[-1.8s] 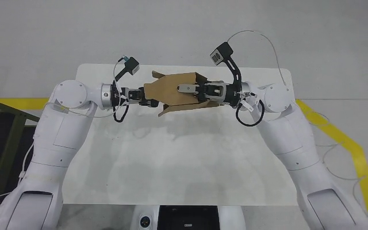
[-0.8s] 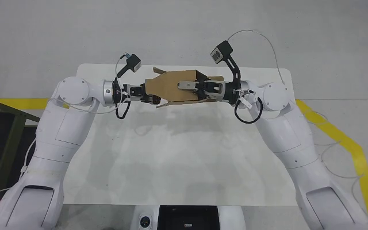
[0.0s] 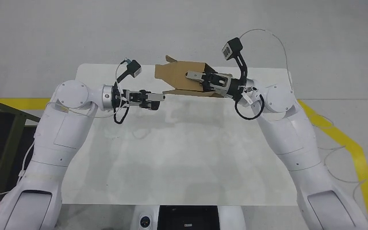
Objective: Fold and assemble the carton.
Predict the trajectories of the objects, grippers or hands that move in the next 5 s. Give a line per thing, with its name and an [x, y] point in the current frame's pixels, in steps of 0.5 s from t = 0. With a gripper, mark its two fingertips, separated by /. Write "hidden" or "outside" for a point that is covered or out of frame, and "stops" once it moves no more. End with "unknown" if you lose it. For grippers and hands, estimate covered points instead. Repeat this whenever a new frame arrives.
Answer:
brown cardboard carton: [189, 78] [180, 85] [179, 86] [180, 86] [180, 88] [179, 91] [182, 91] [187, 89] [187, 88] [183, 86] [182, 87]
robot's left gripper: [159, 103]/[163, 97] [159, 99]/[163, 93] [161, 100]/[165, 95] [155, 91]/[157, 83] [153, 86]/[155, 77] [162, 91]/[163, 82] [163, 88]/[165, 80] [153, 79]/[153, 70] [155, 90]/[158, 80] [156, 94]/[159, 85] [160, 94]/[161, 86]
robot's right gripper: [186, 74]/[186, 74] [174, 83]/[174, 84] [173, 83]/[173, 83] [179, 83]/[179, 83] [173, 94]/[173, 95] [176, 89]/[176, 89] [178, 87]/[178, 87] [185, 85]/[185, 85] [183, 83]/[183, 83] [176, 82]/[175, 82] [167, 83]/[167, 83]

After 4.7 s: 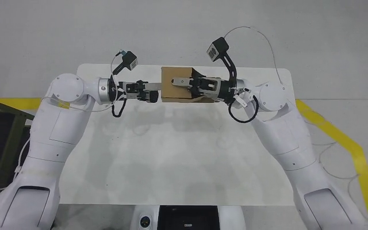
brown cardboard carton: [182, 85] [182, 89] [182, 95] [181, 108] [182, 113] stops
robot's left gripper: [158, 95]/[161, 86] [162, 94]/[163, 87] [151, 86]/[152, 82] [146, 83]/[155, 106] [146, 98]/[152, 127] [154, 97]/[158, 126] [158, 98]/[161, 127] [160, 97]/[163, 127] [163, 95]/[165, 125] [162, 99]/[164, 129] [168, 96]/[168, 129]
robot's right gripper: [172, 81]/[172, 81] [166, 83]/[166, 83] [173, 91]/[173, 91] [172, 104]/[172, 104] [171, 106]/[174, 110] [175, 97]/[180, 111] [192, 99]/[194, 111] [195, 108]/[196, 112] [195, 110]/[195, 110] [196, 116]/[196, 116] [195, 118]/[195, 118]

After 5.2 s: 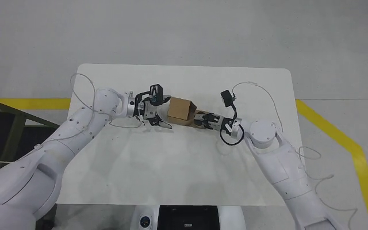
robot's left gripper: [170, 98]/[170, 129] [171, 97]/[172, 127] [174, 96]/[175, 127] [174, 95]/[176, 125] [176, 95]/[178, 125] [176, 96]/[178, 126] stops
robot's right gripper: [194, 116]/[194, 116] [192, 109]/[192, 110] [203, 109]/[203, 109] [192, 110]/[192, 110] [186, 110]/[186, 110] [198, 108]/[198, 108] [211, 108]/[214, 115] [204, 112]/[209, 118] [200, 114]/[204, 120] [196, 112]/[199, 119] [191, 110]/[194, 116]

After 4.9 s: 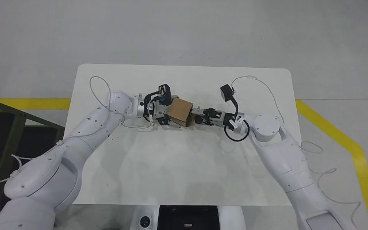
robot's right gripper: [192, 109]/[195, 116] [189, 110]/[192, 115] [188, 111]/[190, 116] [188, 113]/[190, 117] [188, 114]/[190, 116] [186, 113]/[188, 115] [189, 112]/[192, 115] stops

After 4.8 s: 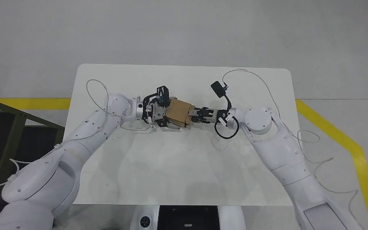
robot's left gripper: [176, 100]/[178, 130] [176, 101]/[179, 130] [176, 101]/[178, 131] [176, 102]/[179, 131] [177, 101]/[179, 131] [175, 100]/[178, 129] [168, 88]/[174, 118] [149, 68]/[159, 100] [125, 58]/[141, 91] [111, 49]/[130, 81] [111, 49]/[130, 81]
robot's right gripper: [188, 112]/[190, 114] [190, 112]/[192, 114] [189, 111]/[192, 113] [194, 113]/[194, 114] [189, 114]/[189, 114] [195, 111]/[195, 111] [215, 95]/[214, 102] [241, 82]/[242, 80] [264, 70]/[278, 67] stops

